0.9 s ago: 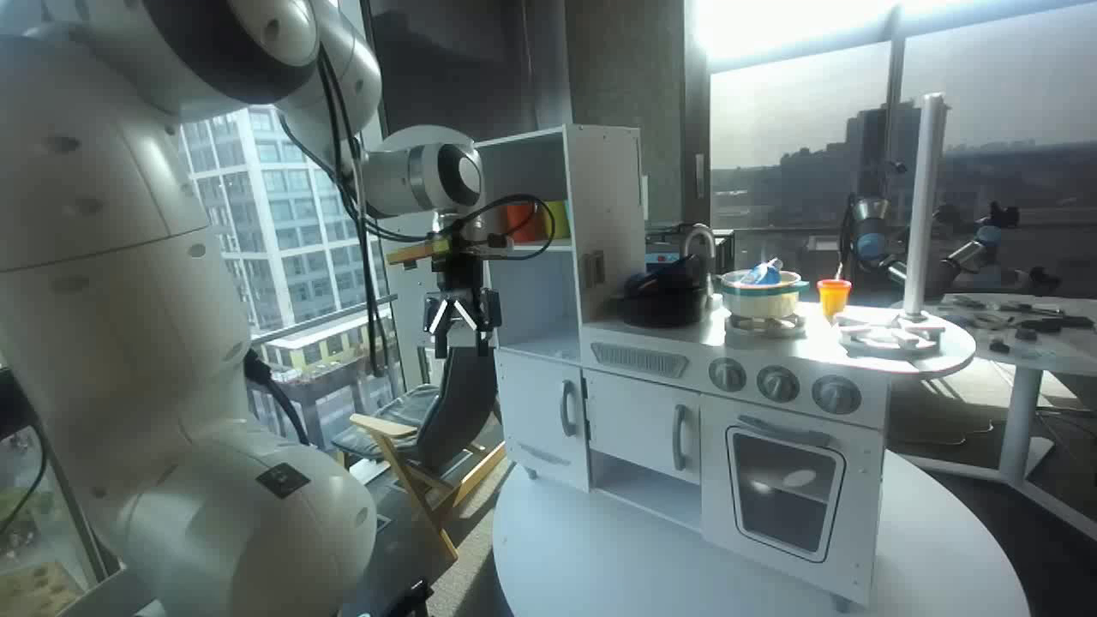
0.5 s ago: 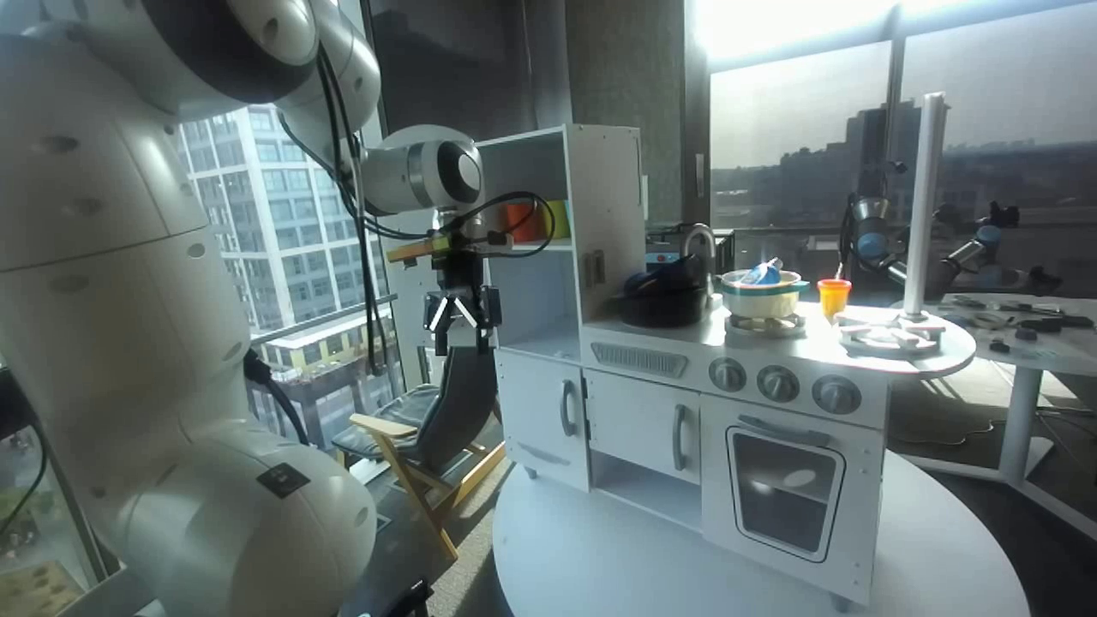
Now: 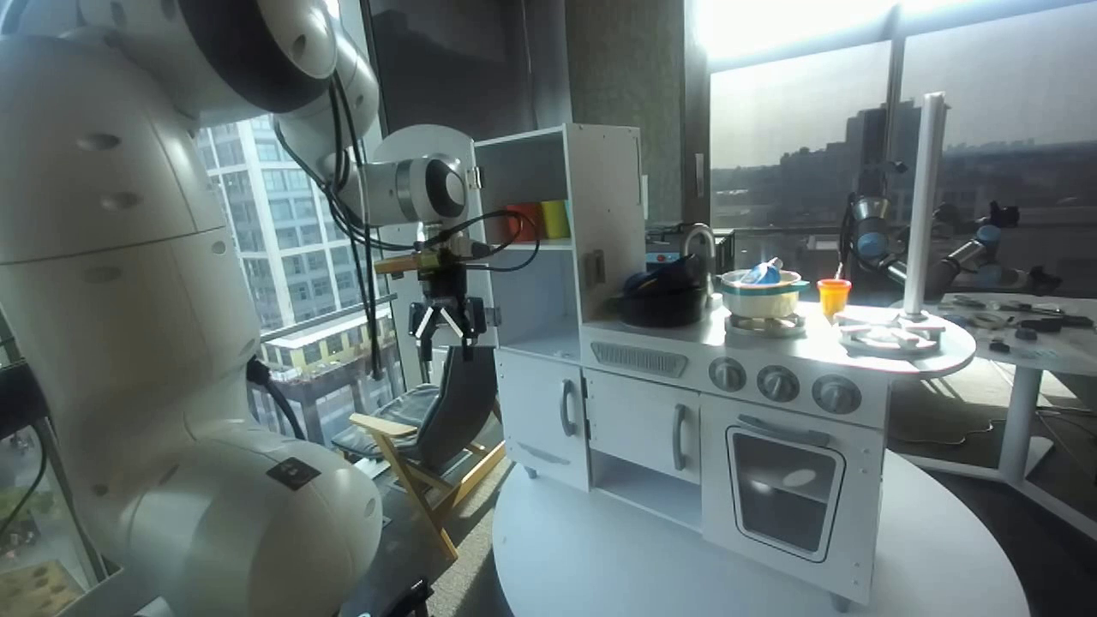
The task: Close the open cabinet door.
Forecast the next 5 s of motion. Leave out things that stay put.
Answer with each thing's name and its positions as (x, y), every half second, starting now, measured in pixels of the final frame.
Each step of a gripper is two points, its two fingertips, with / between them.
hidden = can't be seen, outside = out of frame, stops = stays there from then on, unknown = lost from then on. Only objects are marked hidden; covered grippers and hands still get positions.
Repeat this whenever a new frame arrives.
gripper: (468, 362)/(429, 363) (429, 326)/(392, 323) (424, 277)/(395, 271) (442, 230)/(422, 220) (456, 193)/(440, 180) (450, 199)/(434, 185) (468, 154)/(452, 141) (453, 136)/(437, 122) (442, 129)/(426, 113) (436, 143)/(420, 128) (450, 140)/(430, 134)

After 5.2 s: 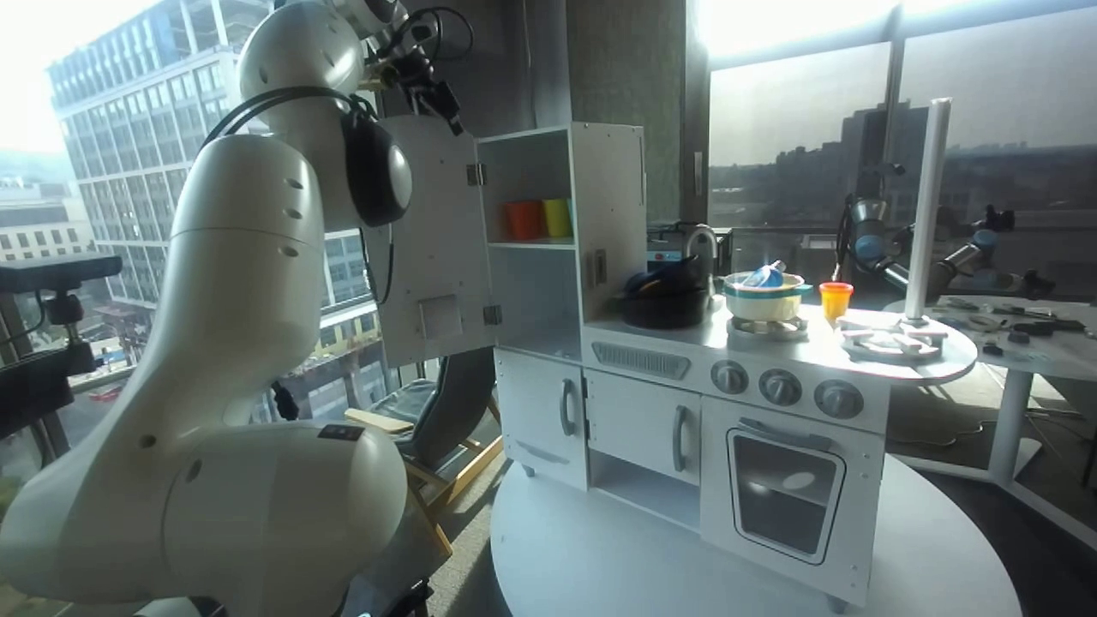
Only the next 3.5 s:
white toy fridge door: (427, 240) (457, 243) (480, 242) (502, 241) (524, 240) stops
gripper: (460, 135)/(438, 133) (490, 109)/(469, 122) (512, 61)/(498, 90) (486, 60)/(466, 89) (458, 92)/(428, 107) (461, 135)/(428, 140) (459, 134)/(426, 138) (479, 132)/(446, 137)

